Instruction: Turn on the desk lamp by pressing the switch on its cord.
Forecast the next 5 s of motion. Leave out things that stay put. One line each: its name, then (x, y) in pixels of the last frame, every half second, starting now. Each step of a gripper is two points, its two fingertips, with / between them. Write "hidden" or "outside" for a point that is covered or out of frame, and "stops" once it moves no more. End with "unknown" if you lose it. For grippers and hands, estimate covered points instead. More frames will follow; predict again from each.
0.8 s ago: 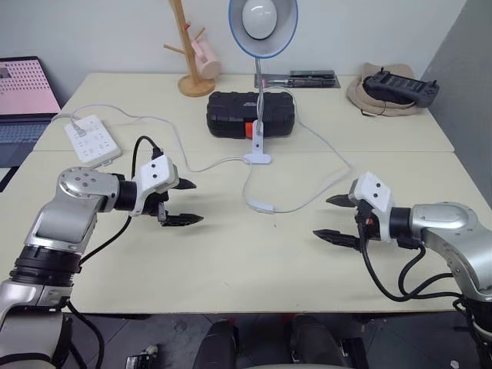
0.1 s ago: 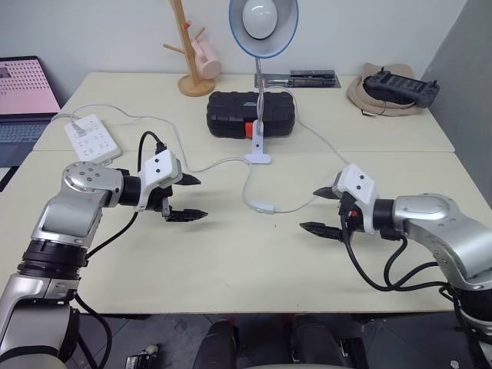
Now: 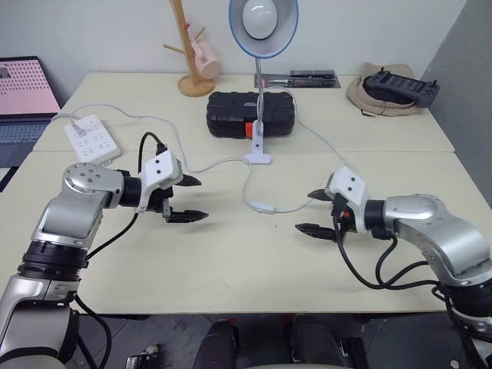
white inline cord switch: (261, 207) (261, 207) (261, 207) (263, 188) (265, 168) (267, 156) (264, 161) (264, 161) (264, 161) (263, 181) (260, 208)
left gripper: (202, 184)/(209, 215) (208, 196)/(216, 227) (205, 198)/(215, 229) (222, 189)/(231, 207) (238, 179)/(246, 185) (254, 168)/(261, 164) (265, 161)/(272, 152) (264, 158)/(271, 148) (260, 157)/(266, 146) (228, 175)/(238, 181) (191, 194)/(205, 220)
right gripper: (307, 195)/(294, 226) (285, 197)/(274, 224) (272, 200)/(264, 220) (272, 188)/(266, 200) (272, 177)/(269, 180) (272, 169)/(271, 168) (270, 173)/(268, 171) (269, 174)/(267, 172) (268, 174)/(266, 172) (269, 188)/(267, 191) (269, 206)/(265, 215)

